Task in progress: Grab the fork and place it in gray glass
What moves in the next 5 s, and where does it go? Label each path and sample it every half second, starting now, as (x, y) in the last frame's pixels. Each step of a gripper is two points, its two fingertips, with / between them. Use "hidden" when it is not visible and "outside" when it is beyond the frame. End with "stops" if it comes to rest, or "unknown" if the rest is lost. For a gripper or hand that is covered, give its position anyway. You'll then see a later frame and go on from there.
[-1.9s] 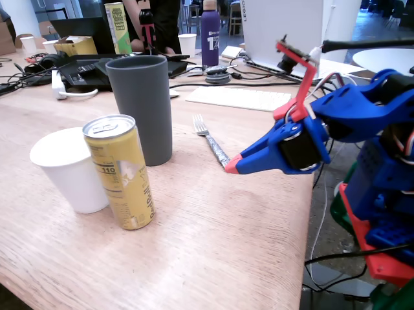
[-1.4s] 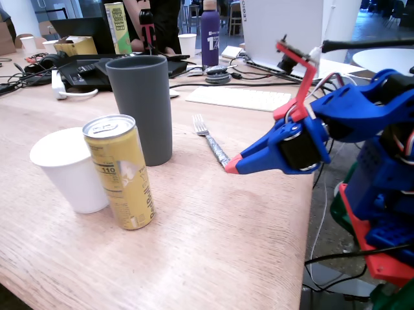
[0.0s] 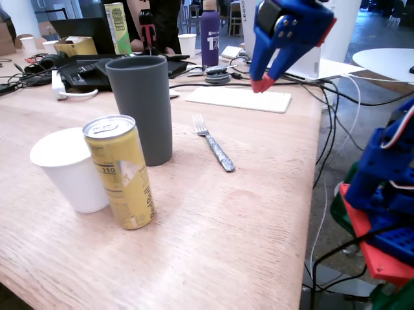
silver fork: (214, 144) (214, 144) (214, 144) (214, 144) (214, 144) (217, 143) (226, 139) (235, 127) (233, 114) (216, 80) (179, 27)
gripper: (249, 92)/(249, 92) (259, 107)/(259, 107) (236, 121)/(236, 121) (223, 121)/(236, 120) (220, 141)/(242, 136) (230, 148)/(252, 142) (231, 149)/(235, 148) (238, 135)/(243, 134) (239, 128)/(243, 127) (225, 106)/(228, 105) (177, 37)/(181, 36)

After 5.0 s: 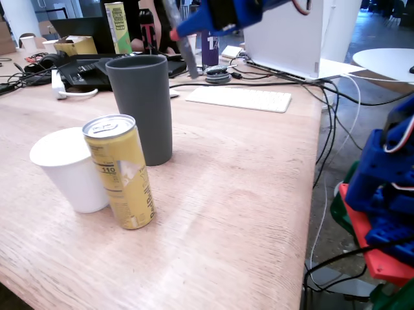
silver fork: (179, 27) (139, 8) (116, 34) (116, 68) (116, 89) stops
gripper: (177, 37)/(181, 36) outside (113, 50)/(118, 49) (117, 51)/(143, 47) outside (211, 116)/(223, 105) (231, 167)/(231, 167) stops

